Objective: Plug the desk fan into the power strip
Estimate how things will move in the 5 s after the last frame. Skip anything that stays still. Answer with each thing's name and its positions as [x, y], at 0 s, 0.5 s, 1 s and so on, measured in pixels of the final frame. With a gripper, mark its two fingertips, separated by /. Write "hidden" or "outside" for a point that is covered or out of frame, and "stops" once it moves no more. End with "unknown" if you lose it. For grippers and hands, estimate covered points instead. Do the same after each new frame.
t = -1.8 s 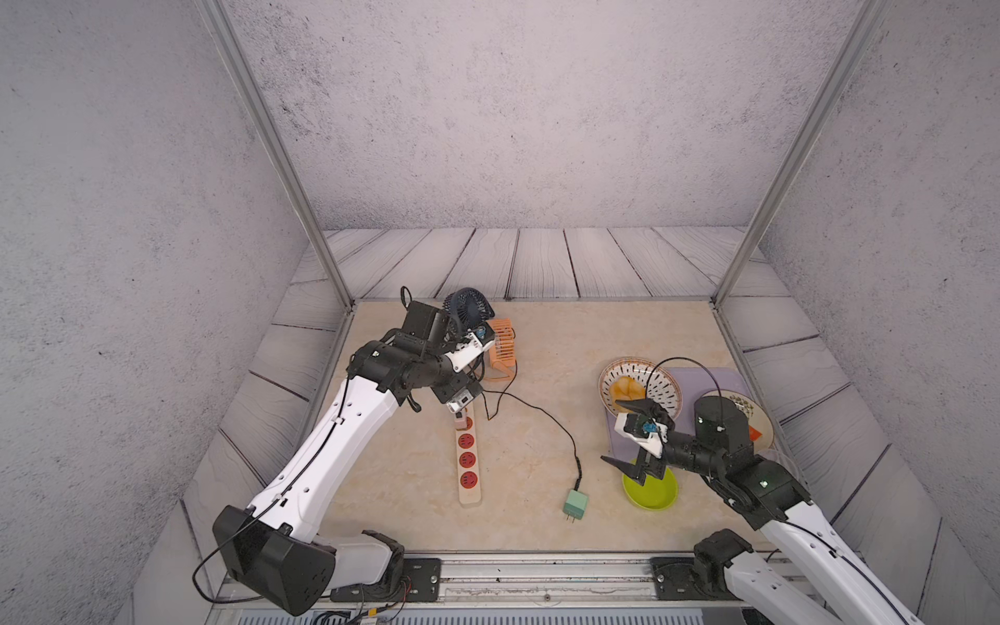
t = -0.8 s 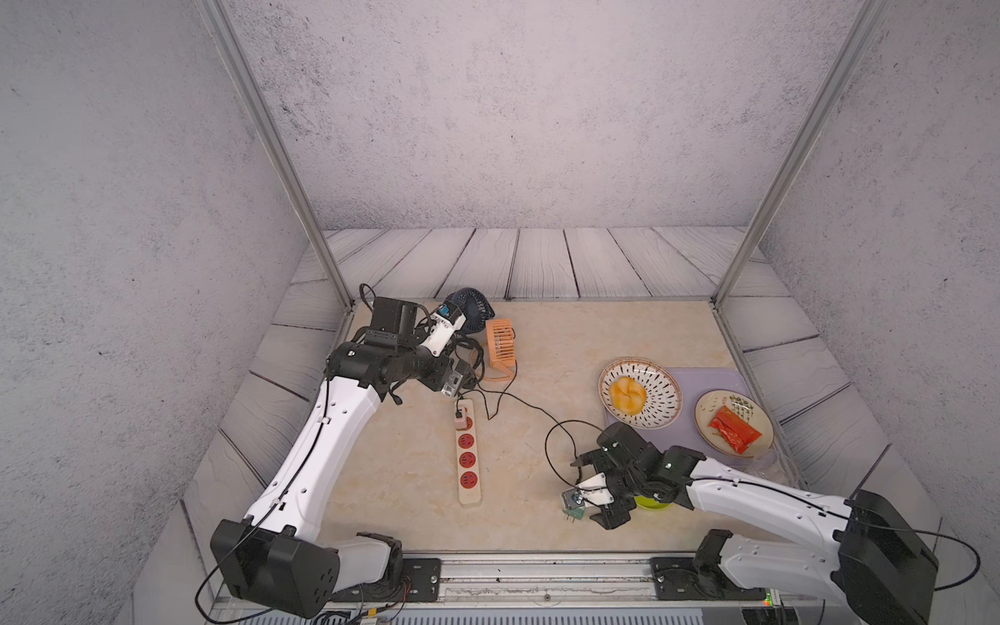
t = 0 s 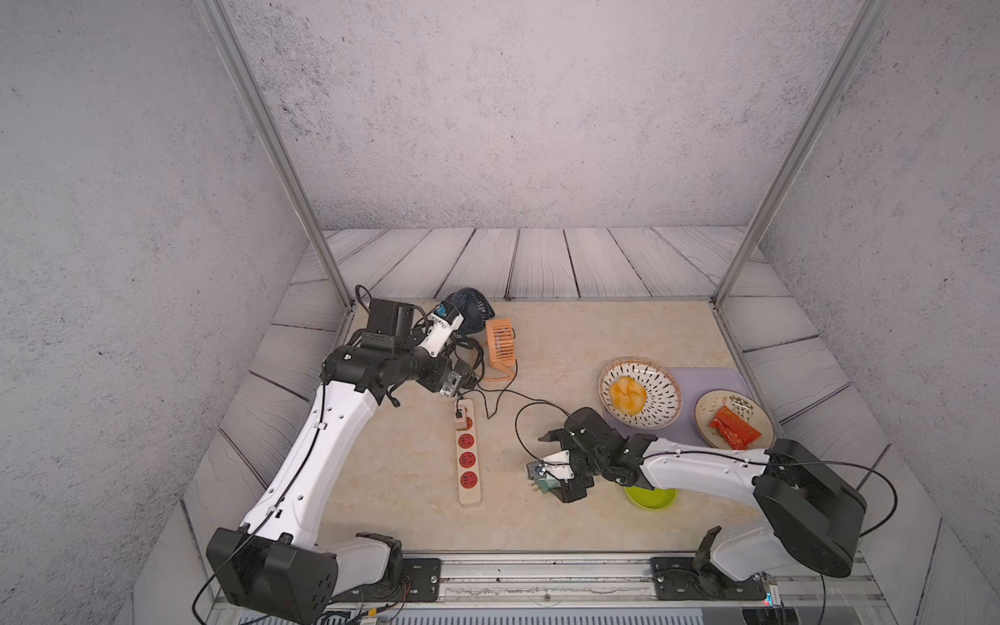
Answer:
green fan plug: [548, 483] [548, 481] [545, 472] [541, 463] [536, 431] [531, 422] [530, 421] [532, 420] [532, 398] [531, 369] [536, 357]
robot's left gripper: [435, 350]/[470, 372] [435, 352]/[470, 374] [437, 352]/[471, 374] [443, 354]/[477, 375] [473, 373]/[497, 386] [506, 393]/[525, 402] [524, 406]/[536, 413] [531, 409]/[537, 412] [512, 384]/[518, 381] [513, 354]/[516, 346] [529, 351]/[532, 344]
robot's right gripper: [550, 490]/[542, 446] [566, 499]/[555, 459] [554, 491]/[547, 470] [549, 477]/[546, 467] [545, 440]/[545, 429] [539, 432]/[540, 421] [537, 429]/[537, 418] [538, 430]/[539, 409] [544, 396]/[560, 371] [544, 370]/[554, 371] [536, 364]/[536, 371]

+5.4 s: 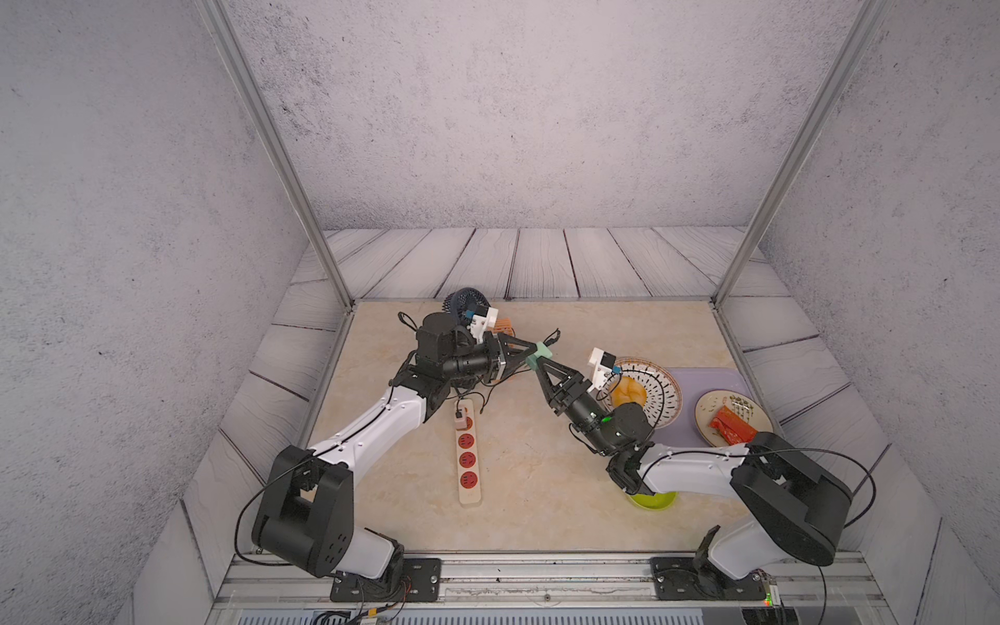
green fan plug: [539, 355] [541, 352] [548, 358] [550, 378] [553, 395] [555, 407] [554, 410] [553, 410] [552, 411] [552, 399] [552, 387]
robot's left gripper: [532, 353]/[535, 346] [532, 350]/[535, 344] [519, 362]/[533, 346] [497, 329]/[513, 362] [526, 362]/[505, 416] [541, 375]/[505, 416] [553, 384]/[516, 415] [562, 390]/[535, 412] [561, 398]/[543, 412] [556, 392]/[540, 407] [554, 378]/[543, 400]
robot's right gripper: [540, 358]/[538, 363] [537, 357]/[536, 359] [547, 363]/[547, 365] [559, 380]/[560, 380] [561, 402]/[561, 400] [565, 413]/[565, 411] [562, 412]/[563, 410] [562, 413]/[562, 410] [561, 413]/[562, 410] [567, 414]/[570, 400] [566, 387]/[572, 379]

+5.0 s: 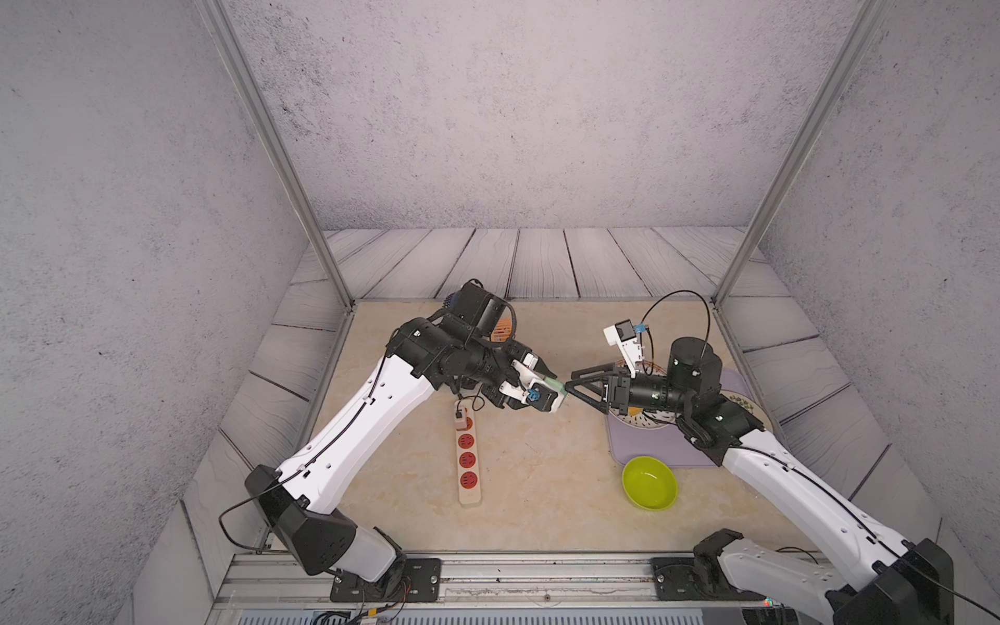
green fan plug: [552, 387] [558, 378] [560, 378] [562, 375] [566, 370] [571, 373] [572, 374] [572, 375] [572, 376] [546, 382] [502, 392]
robot's left gripper: [554, 378]/[543, 400] [565, 369]/[556, 393] [566, 369]/[557, 392] [572, 367]/[551, 411] [570, 359]/[551, 402] [572, 355]/[558, 390] [571, 357]/[559, 388] [573, 360]/[559, 391] [573, 366]/[562, 389] [564, 368]/[554, 391] [502, 371]/[494, 395]
robot's right gripper: [566, 387]/[572, 379] [555, 390]/[556, 387] [559, 390]/[559, 388] [562, 384]/[561, 383] [569, 376]/[567, 376] [571, 381]/[569, 380] [571, 383]/[569, 382] [571, 382]/[569, 382] [571, 384]/[569, 383] [583, 387]/[564, 378] [594, 390]/[586, 376]

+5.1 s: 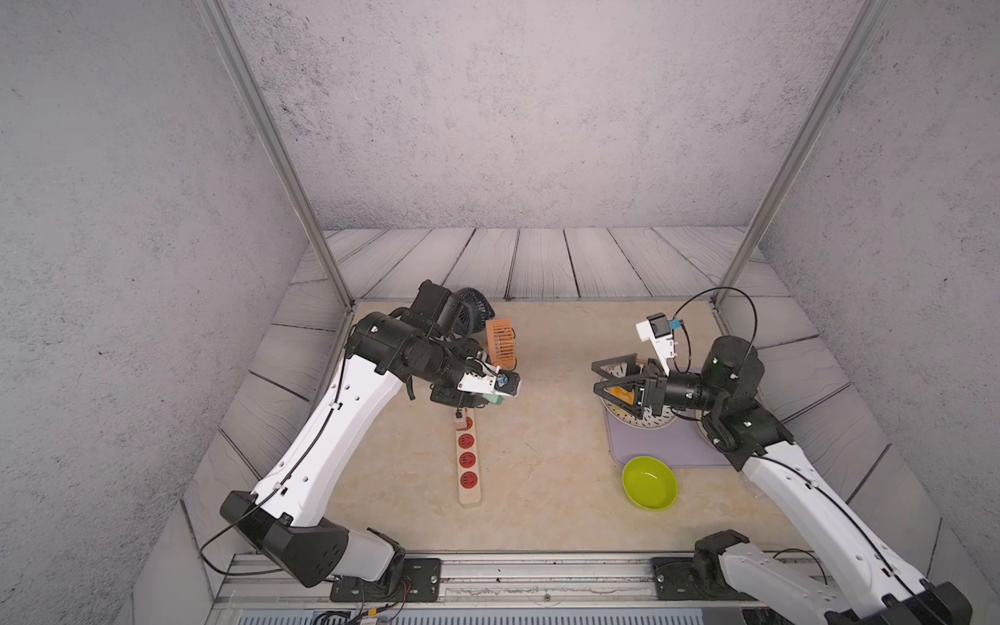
green fan plug: [494, 394] [467, 414] [455, 429] [455, 447] [459, 451] [461, 453] [460, 453] [456, 454] [458, 454] [463, 451] hidden
robot's left gripper: [492, 377]/[485, 401] [459, 399]/[456, 420] [450, 416]/[452, 434] [453, 444]/[456, 462] [458, 443]/[460, 461] [459, 442]/[460, 459] [459, 442]/[460, 459] [449, 447]/[449, 463] [454, 446]/[453, 462] [458, 442]/[457, 458] [463, 442]/[460, 458]
robot's right gripper: [596, 389]/[594, 371] [611, 411]/[637, 387] [632, 425]/[669, 402] [640, 419]/[680, 400] stops

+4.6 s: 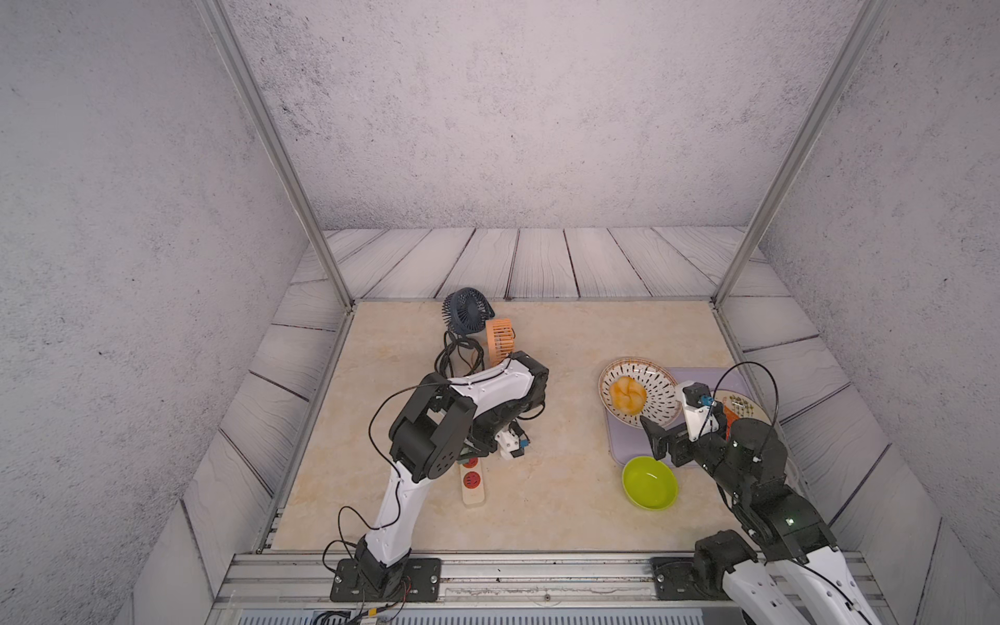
green fan plug: [464, 450] hidden hidden hidden hidden hidden [488, 453] stops
robot's left gripper: [459, 442]/[457, 458] [464, 442]/[462, 458] [463, 444]/[462, 461] [464, 445]/[463, 462] [463, 446]/[463, 464] [462, 445]/[463, 462] [478, 446]/[480, 464] [488, 429]/[491, 447] [492, 434]/[499, 450] [486, 441]/[496, 456] [485, 443]/[496, 457]

